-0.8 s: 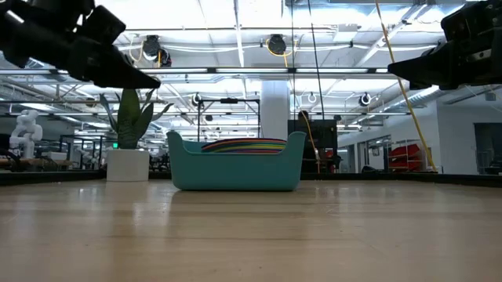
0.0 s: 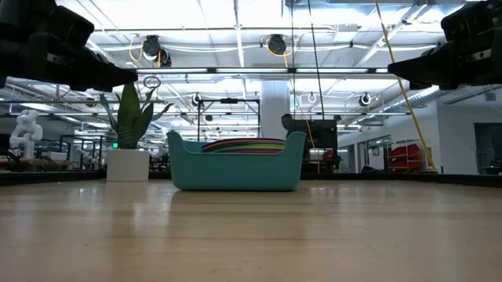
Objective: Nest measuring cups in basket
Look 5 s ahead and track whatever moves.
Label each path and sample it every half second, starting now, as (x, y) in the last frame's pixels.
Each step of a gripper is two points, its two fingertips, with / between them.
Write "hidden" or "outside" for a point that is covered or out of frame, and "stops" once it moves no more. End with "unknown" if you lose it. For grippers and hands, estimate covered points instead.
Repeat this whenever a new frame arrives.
robot's left gripper: (138, 79)/(137, 79) (126, 87)/(126, 87) (119, 74)/(119, 73) (114, 63)/(114, 63) (103, 50)/(102, 50) stops

